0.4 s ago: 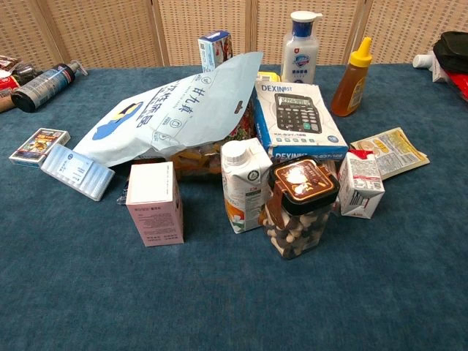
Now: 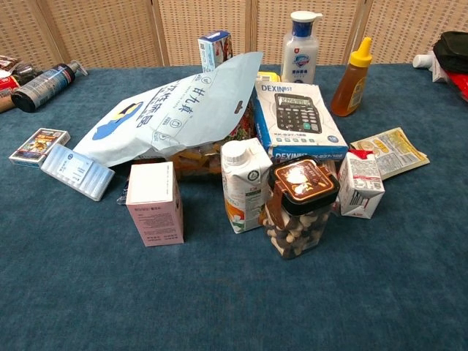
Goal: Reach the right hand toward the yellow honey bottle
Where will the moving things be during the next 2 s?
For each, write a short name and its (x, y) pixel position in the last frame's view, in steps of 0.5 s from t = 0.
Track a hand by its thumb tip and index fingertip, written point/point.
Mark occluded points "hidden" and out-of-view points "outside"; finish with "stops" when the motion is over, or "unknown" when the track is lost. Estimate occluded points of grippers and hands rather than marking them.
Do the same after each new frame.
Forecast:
right robot hand: outside outside (410, 92)/(418, 43) (366, 89)/(376, 47) (353, 77)/(371, 37)

